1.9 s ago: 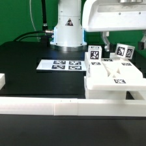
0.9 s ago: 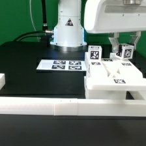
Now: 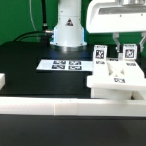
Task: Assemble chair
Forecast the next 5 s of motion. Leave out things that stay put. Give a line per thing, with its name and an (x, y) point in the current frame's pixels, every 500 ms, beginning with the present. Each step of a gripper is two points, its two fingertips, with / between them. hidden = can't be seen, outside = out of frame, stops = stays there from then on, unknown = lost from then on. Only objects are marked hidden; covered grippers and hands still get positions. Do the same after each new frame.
white chair assembly: (117, 75) (120, 75) (120, 75) (120, 75) (119, 76) (119, 75) (121, 76) (123, 83) (124, 96) stops
white cube nut with markers: (130, 52) (131, 52) (132, 52) (132, 52) (131, 52) (131, 52) (135, 52) (139, 58) (142, 67) stops
gripper: (124, 51)/(136, 51) (125, 51)/(137, 51) (121, 49)/outside (120, 51)/(145, 49) (120, 52)/(141, 49) (126, 51)/(136, 49) (130, 50)/(142, 49) (125, 50)/outside (121, 51)/outside (112, 42)/(141, 40) (106, 46)/(134, 44)

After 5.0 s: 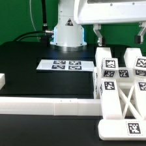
white chair assembly: (123, 96) (122, 94) (122, 85) (121, 77) stops
white cube nut with markers: (141, 67) (139, 66) (137, 57) (133, 54) stops
gripper: (106, 46)/(134, 44) (106, 49)/(135, 48) (105, 54)/(132, 53) (102, 57)/(128, 56) (105, 40)/(133, 39) (110, 36)/(138, 34) (118, 43)/outside (125, 47)/(145, 43) (127, 47)/(140, 44) (126, 53)/(139, 49) (130, 52)/(136, 50)

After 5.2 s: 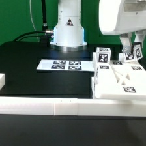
gripper: (130, 52)/(136, 50) (126, 52)/(135, 50) (128, 53)/(140, 52) (128, 52)/(141, 52) (128, 52)/(139, 52) (128, 52)/(140, 52) (121, 52)/outside (124, 54)/outside (122, 56)/outside (126, 56)/(143, 53) (128, 55)/(140, 54)

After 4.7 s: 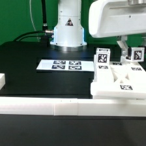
white chair assembly: (120, 78) (121, 78) (121, 78) (124, 78) stops
gripper: (129, 55)/(140, 54) (128, 55)/(141, 54) (129, 55)/(142, 54) (133, 54)/(143, 54) (128, 54)/outside (126, 54)/outside (125, 55)/outside (124, 55)/outside (122, 55)/outside (124, 54)/outside (131, 53)/(142, 51)

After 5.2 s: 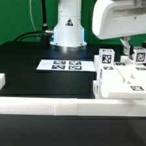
gripper: (131, 53)/(142, 51) (132, 52)/(145, 52) (135, 52)/outside (137, 52)/outside (138, 52)/(144, 55) (133, 52)/outside (127, 53)/outside (125, 54)/outside (133, 55)/(145, 54) (132, 55)/(145, 54) (134, 54)/outside

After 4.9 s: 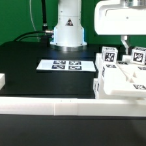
white chair assembly: (124, 77) (124, 79) (125, 90) (125, 99) (125, 99) (120, 95) (108, 87) (110, 88) (117, 92) (119, 93) (119, 93)
white cube nut with markers: (139, 56) (139, 56) (141, 63) (143, 69) (143, 69) (138, 66) (129, 61) (129, 62) (135, 65) (136, 65) (136, 65)
gripper: (133, 54)/outside (135, 54)/(145, 55) (130, 53)/outside (124, 53)/outside (115, 49)/outside (108, 51)/(139, 49) (106, 57)/(135, 56) (109, 58)/(139, 56) (106, 44)/(135, 42) (102, 40)/(131, 38) (97, 44)/(125, 43)

